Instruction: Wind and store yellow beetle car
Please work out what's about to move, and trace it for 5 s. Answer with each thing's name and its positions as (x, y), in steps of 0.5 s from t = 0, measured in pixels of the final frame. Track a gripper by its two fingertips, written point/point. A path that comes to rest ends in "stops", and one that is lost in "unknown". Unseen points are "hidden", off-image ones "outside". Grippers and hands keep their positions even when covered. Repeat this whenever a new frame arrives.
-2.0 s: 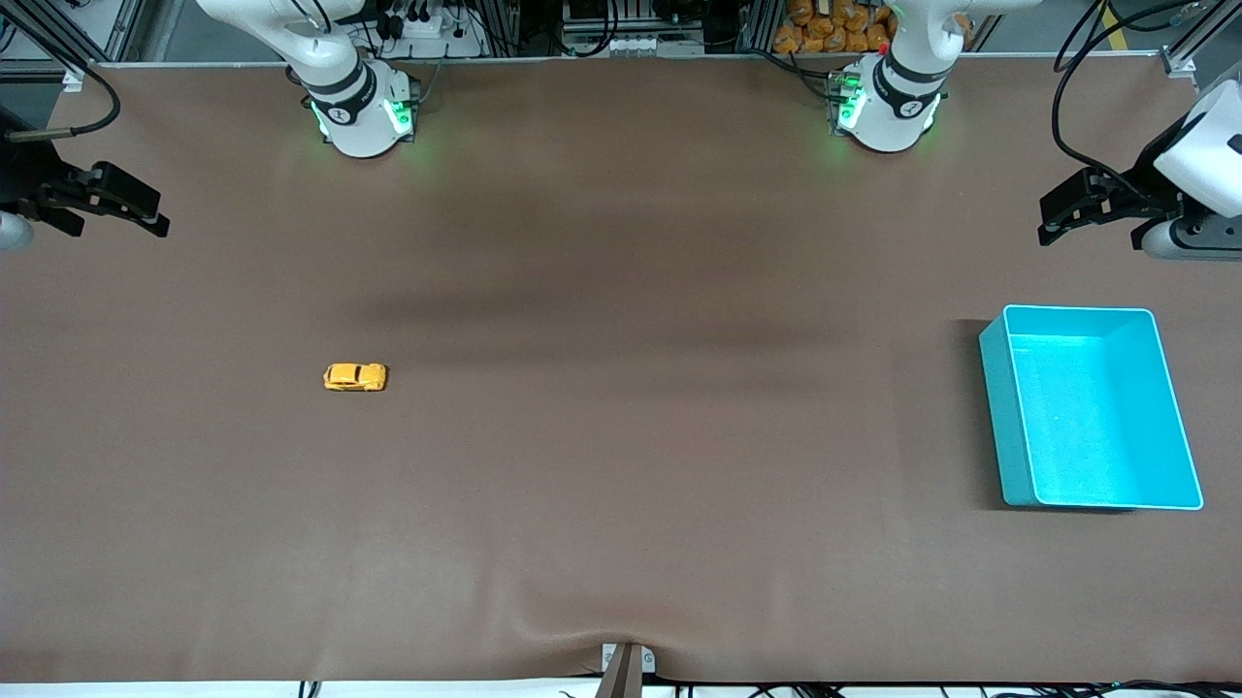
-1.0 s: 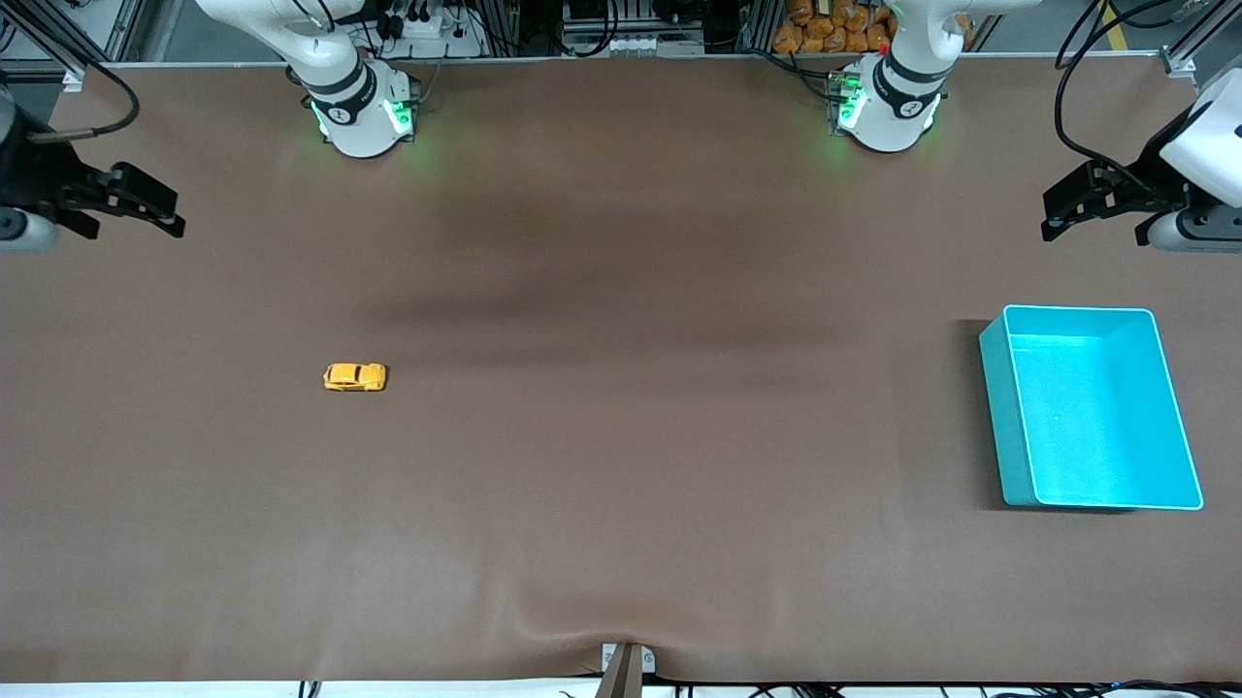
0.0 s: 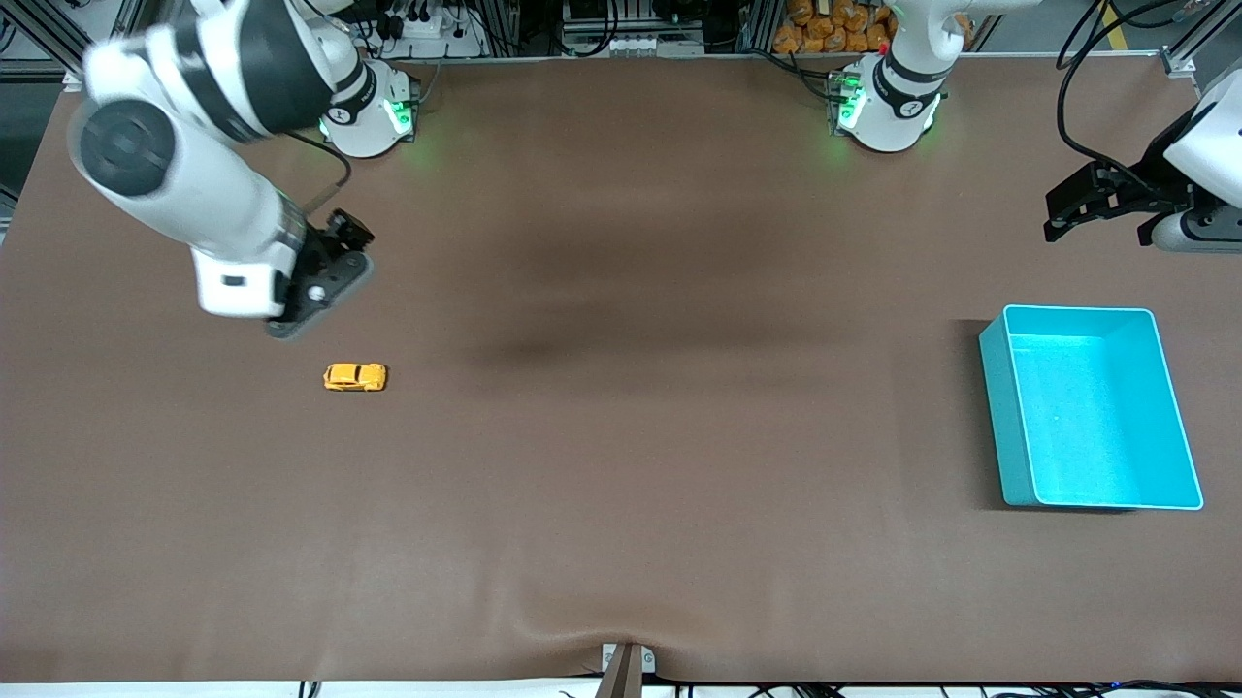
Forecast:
yellow beetle toy car: (355, 376) (355, 376) (355, 376) (355, 376) (355, 376) (355, 376) (355, 376) (355, 378) (330, 379) (302, 380) (254, 376)
robot's right gripper: (308, 303)/(361, 259) (347, 325)/(381, 274) (345, 350)/(362, 297) (334, 373)/(343, 321) (346, 385)/(354, 338) (344, 392)/(351, 350) (341, 392)/(347, 357) (344, 387)/(348, 366) (337, 387)/(341, 366) (292, 388)/(297, 367) (245, 385)/(250, 365)

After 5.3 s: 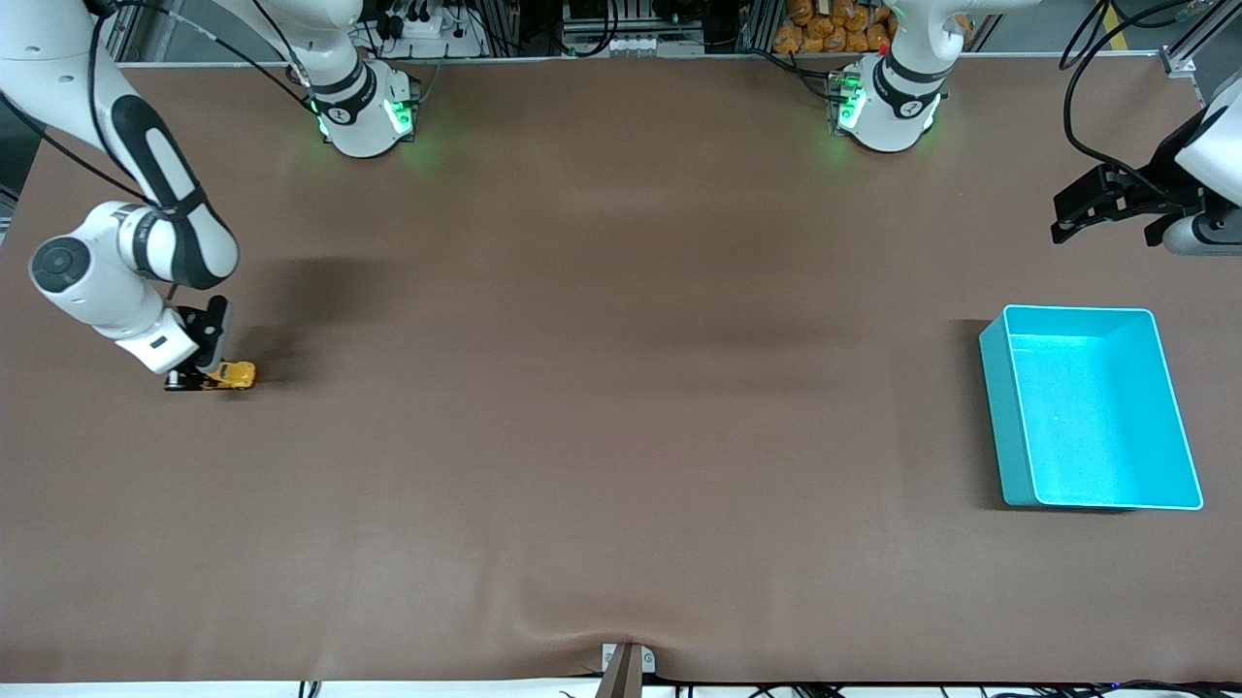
yellow beetle toy car: (225, 374) (203, 370) (180, 367) (239, 367) (481, 365) (796, 338) (997, 287) (1043, 255) (1052, 248) stops
robot's left gripper: (1059, 235)/(1145, 237) (1059, 235)/(1145, 237) (1059, 235)/(1145, 237) (1059, 235)/(1145, 237) (1059, 235)/(1145, 237) (1067, 239)/(1151, 240) (1067, 241)/(1151, 242) (1088, 244)/(1169, 239) (1098, 237)/(1174, 226) (1130, 203)/(1197, 180) (1122, 233)/(1163, 187)
robot's right gripper: (210, 383)/(215, 362) (169, 377)/(175, 357) (145, 372)/(152, 352) (123, 393)/(140, 349) (101, 396)/(119, 345) (96, 391)/(116, 341) (98, 393)/(118, 342) (96, 412)/(124, 360) (116, 428)/(152, 374) (133, 394)/(182, 340) (137, 312)/(209, 275)

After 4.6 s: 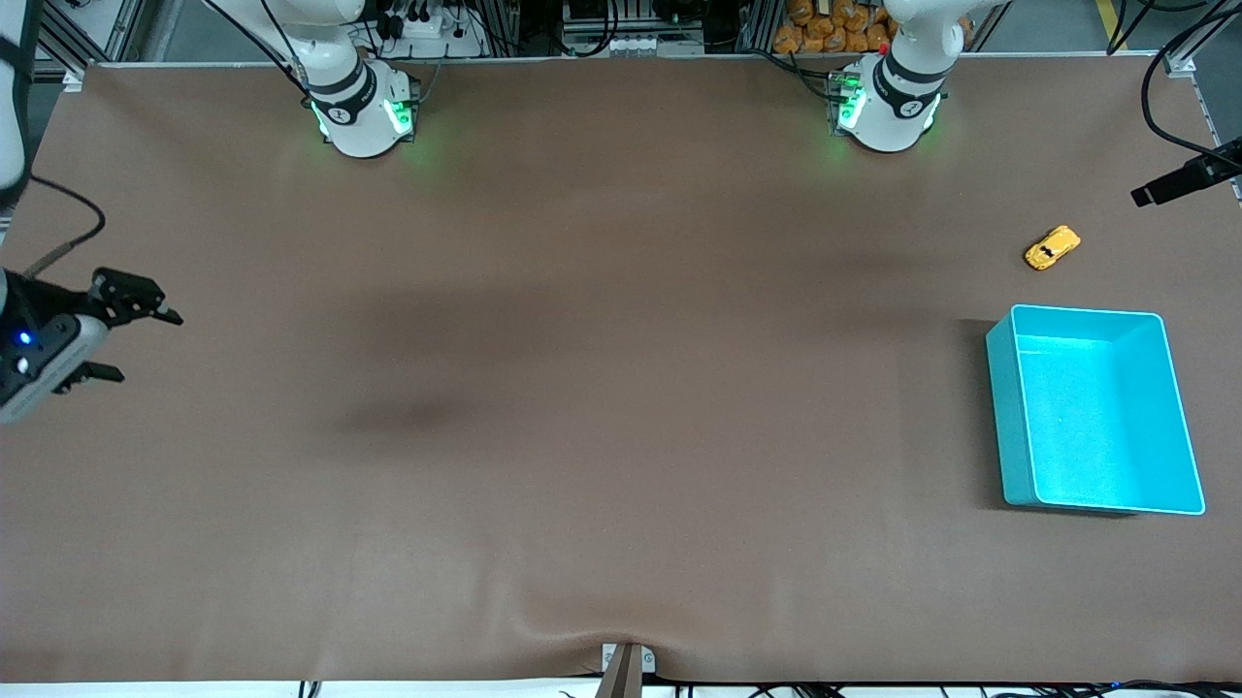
robot's left gripper: (1138, 199)/(1199, 169) (1112, 247)/(1146, 198) (1128, 276)/(1145, 225) (1110, 299)/(1114, 249) (1112, 292)/(1108, 244) (1085, 298)/(1082, 252) (1071, 307)/(1066, 262) (1072, 311)/(1064, 265) (1067, 305)/(1057, 260) (1051, 293)/(1042, 248) (1055, 291)/(1040, 247)
robot's right gripper: (124, 373)/(177, 320) (142, 292)/(216, 261) (131, 263)/(207, 251) (142, 253)/(215, 246) (189, 244)/(264, 244) (223, 238)/(298, 245) (200, 252)/(275, 261) stops

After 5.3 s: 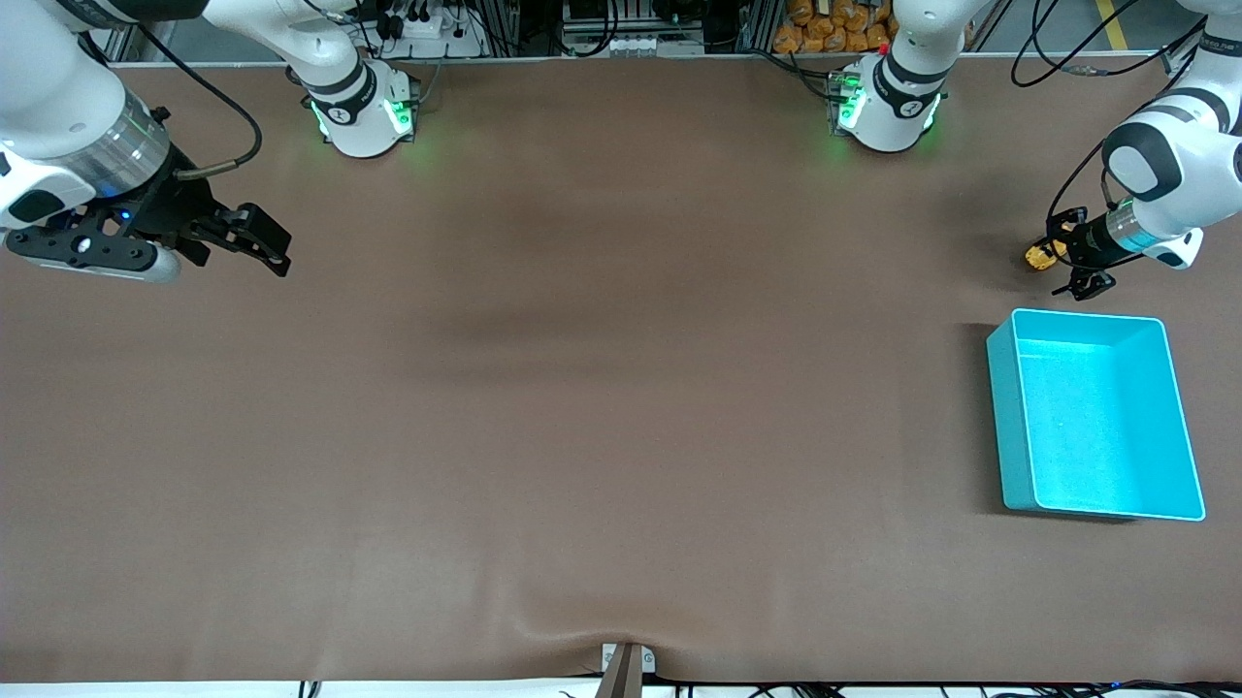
yellow beetle toy car: (1052, 248) (1052, 248) (1052, 248) (1052, 248) (1052, 248) (1052, 248) (1054, 246) (1057, 236) (1061, 239) (1076, 242) (1114, 250)
robot's left gripper: (1057, 291)/(1040, 248) (1053, 288)/(1035, 245) (1053, 281)/(1033, 239) (1059, 276)/(1038, 235) (1056, 274)/(1035, 233) (1052, 270)/(1030, 230) (1053, 265)/(1030, 225) (1052, 253)/(1039, 232) (1054, 252)/(1042, 231) (1059, 272)/(1049, 249) (1106, 266)/(1097, 240)
robot's right gripper: (208, 259)/(282, 268) (211, 261)/(285, 270) (212, 262)/(286, 271) (213, 262)/(287, 271) (217, 271)/(291, 279) (216, 272)/(290, 281) (150, 280)/(223, 290) (97, 262)/(170, 276) (94, 257)/(166, 272) stops

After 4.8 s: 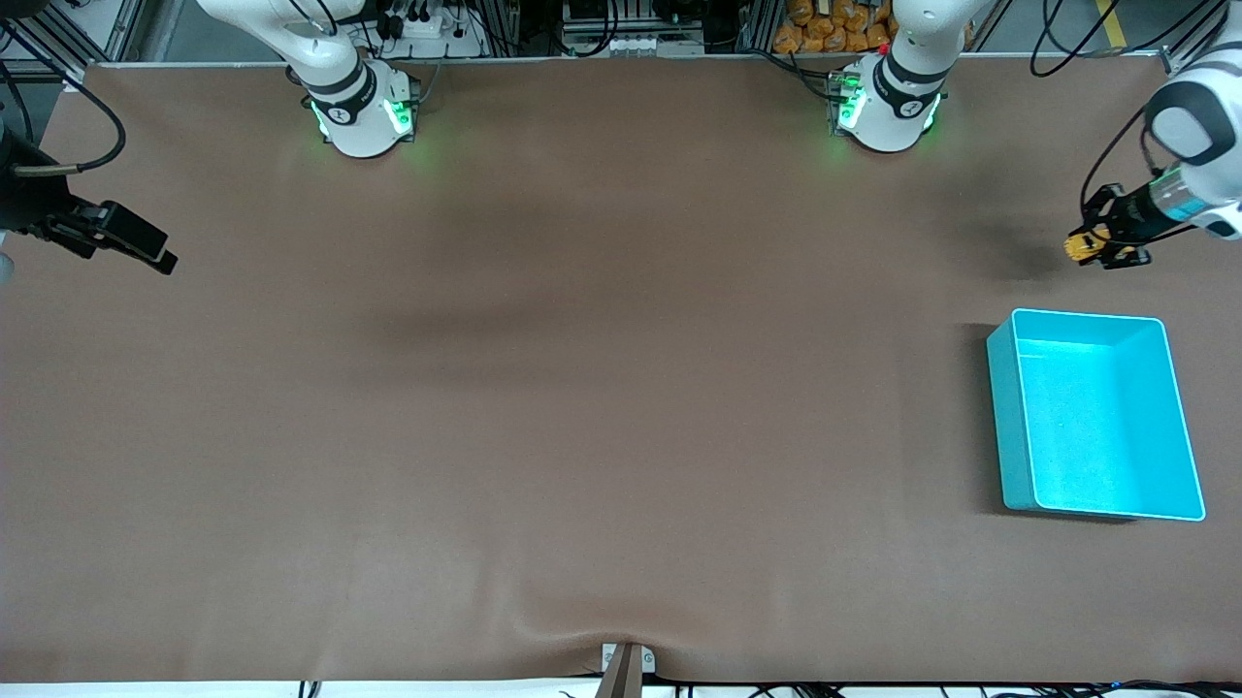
yellow beetle toy car: (1093, 242) (1140, 260) (1148, 330) (1135, 377) (1104, 386) (1080, 400) (1069, 419) stops
robot's left gripper: (1085, 263)/(1075, 238) (1130, 283)/(1123, 255) (1124, 344)/(1129, 317) (1101, 378)/(1124, 361) (1074, 369)/(1103, 368) (1060, 376)/(1090, 381) (1051, 407)/(1106, 412) (1058, 405)/(1127, 404) (1051, 342)/(1124, 340) (1071, 261)/(1153, 260) (1048, 240)/(1128, 245)
robot's right gripper: (97, 252)/(170, 266) (99, 249)/(172, 263) (91, 240)/(167, 251) (89, 239)/(168, 242) (88, 241)/(169, 237) (91, 241)/(171, 237) (92, 243)/(172, 239) (94, 243)/(174, 238) (97, 240)/(178, 235) (98, 242)/(179, 236) (96, 250)/(178, 245)

